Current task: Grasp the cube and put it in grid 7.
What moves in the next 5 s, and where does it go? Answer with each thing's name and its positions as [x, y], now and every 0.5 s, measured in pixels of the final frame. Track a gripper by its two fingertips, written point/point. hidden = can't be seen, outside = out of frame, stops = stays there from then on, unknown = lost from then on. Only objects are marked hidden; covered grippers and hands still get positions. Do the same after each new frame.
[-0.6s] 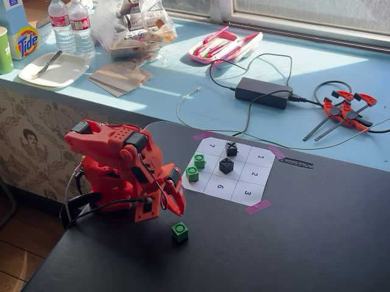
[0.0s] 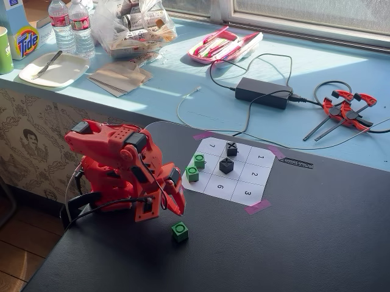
green cube with circle mark: [180, 232] [180, 232] [180, 232] [180, 232] [180, 232] [180, 232] [180, 232] [179, 231] [185, 206] [206, 150] [221, 106]
red robot gripper: [180, 216]/[183, 214] [180, 216]/[183, 214] [180, 216]/[183, 214] [180, 216]/[183, 214] [182, 207]/[185, 205] [172, 211]/[186, 217] [167, 223]/[183, 235] [172, 229]/[185, 238] [182, 207]/[192, 210] [202, 154]/[209, 151] [217, 113]/[222, 105]

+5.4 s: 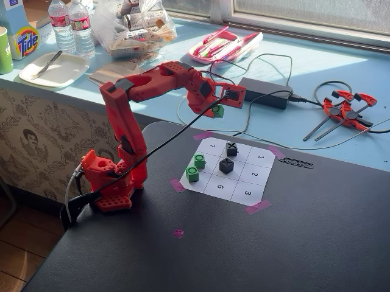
green cube with circle mark: [217, 111] [214, 131] [210, 142] [209, 143] [210, 142] [210, 142] hidden hidden [210, 142] stops
red robot gripper: [213, 117]/[218, 109] [208, 137]/[214, 130] [205, 147]/[211, 141] [204, 148]/[211, 139] [220, 132]/[229, 120] [249, 141]/[254, 136] [234, 151]/[237, 149] [198, 158]/[201, 155] [182, 166]/[185, 165] [186, 183]/[189, 181] [190, 199]/[193, 196]

